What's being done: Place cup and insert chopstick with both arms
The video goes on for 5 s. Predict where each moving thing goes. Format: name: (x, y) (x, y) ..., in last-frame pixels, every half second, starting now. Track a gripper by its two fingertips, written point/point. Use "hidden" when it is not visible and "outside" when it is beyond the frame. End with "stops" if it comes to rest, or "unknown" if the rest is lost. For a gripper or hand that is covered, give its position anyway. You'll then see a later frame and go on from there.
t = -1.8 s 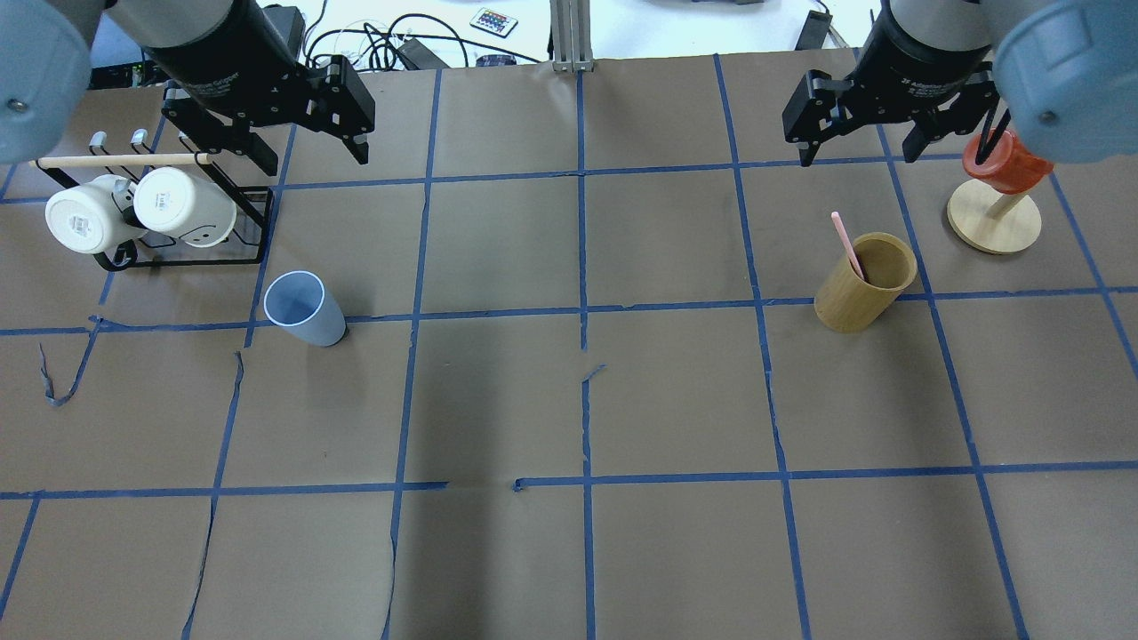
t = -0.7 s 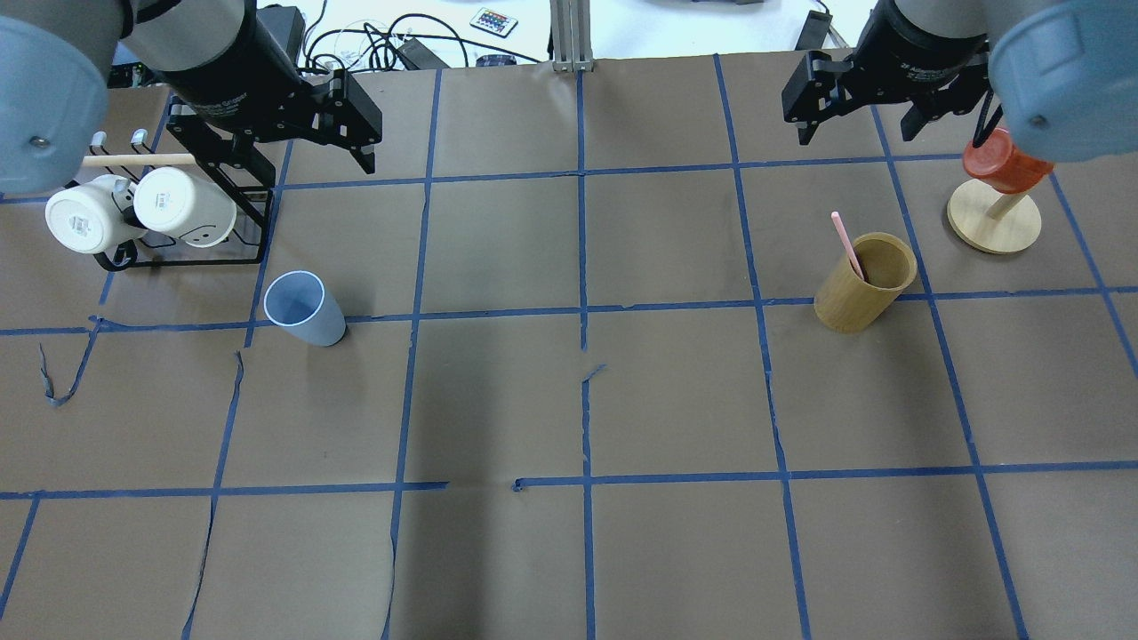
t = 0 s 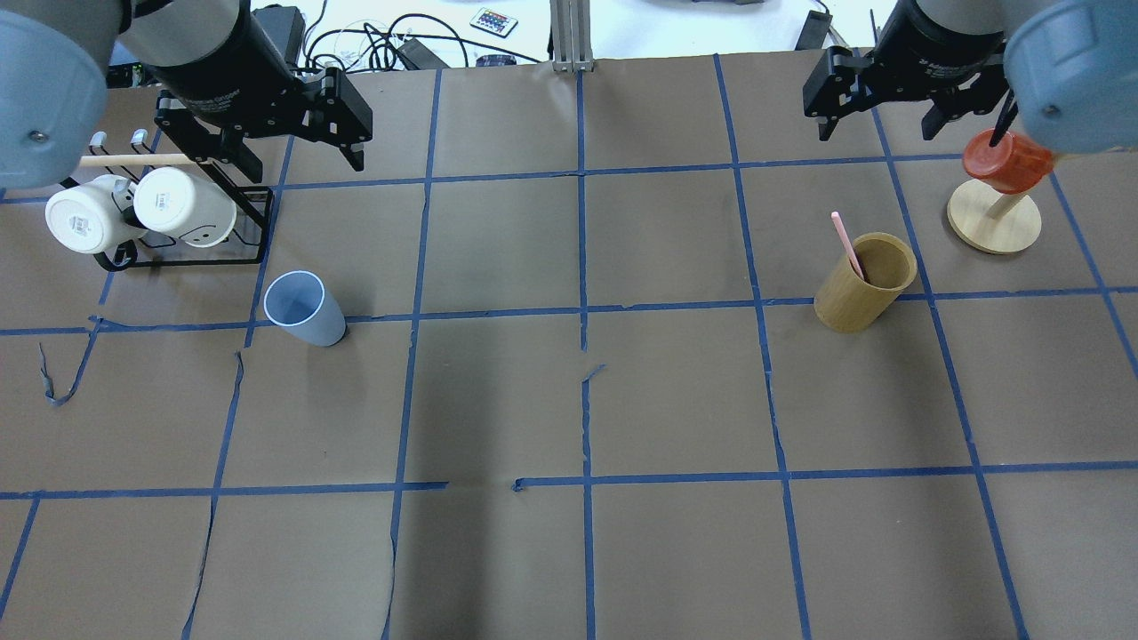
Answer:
light blue cup: (304, 309) (304, 309) (304, 309) (304, 309) (304, 309) (304, 312) (305, 317) (424, 293) (525, 289) (549, 289) (559, 287)
pink chopstick: (853, 256) (853, 256) (853, 256) (853, 256) (853, 256) (853, 256) (853, 256) (853, 255) (858, 253) (865, 241) (873, 227)
robot's left gripper: (265, 175)/(357, 163) (265, 174)/(356, 162) (185, 198)/(269, 194) (182, 266)/(254, 266) (224, 311)/(286, 308) (254, 326)/(289, 324) (279, 316)/(282, 316) (381, 295)/(385, 294) (505, 303)/(508, 302) (535, 290)/(539, 289) (548, 302)/(560, 297)
robot's right gripper: (828, 131)/(923, 131) (865, 126)/(960, 136) (858, 119)/(939, 159) (845, 121)/(901, 182) (836, 162)/(882, 225) (823, 193)/(865, 253) (812, 211)/(849, 266) (812, 226)/(826, 249) (820, 232)/(822, 235) (826, 232)/(828, 235) (837, 210)/(839, 213)

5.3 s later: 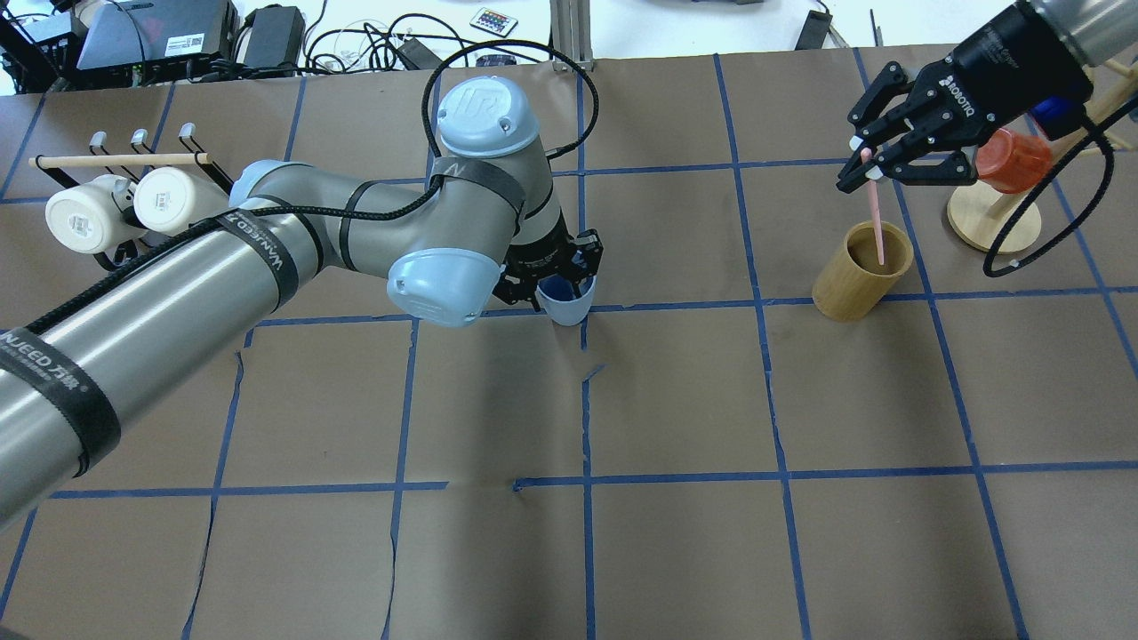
pink chopstick: (877, 220) (849, 196) (757, 180) (668, 185) (580, 191) (541, 211) (539, 234) (539, 266) (537, 292) stops
robot's left gripper: (541, 303)/(571, 292) (473, 263)/(536, 247) (324, 207)/(393, 206) (292, 193)/(372, 195) stops
robot's right gripper: (838, 185)/(840, 189) (817, 163)/(819, 167) (715, 144)/(716, 148) (574, 123)/(575, 127) (497, 137)/(498, 141) (487, 168)/(488, 172) (490, 189)/(491, 192) (494, 191)/(498, 218) (520, 138)/(532, 210) (580, 111)/(599, 186) (675, 167)/(741, 220)

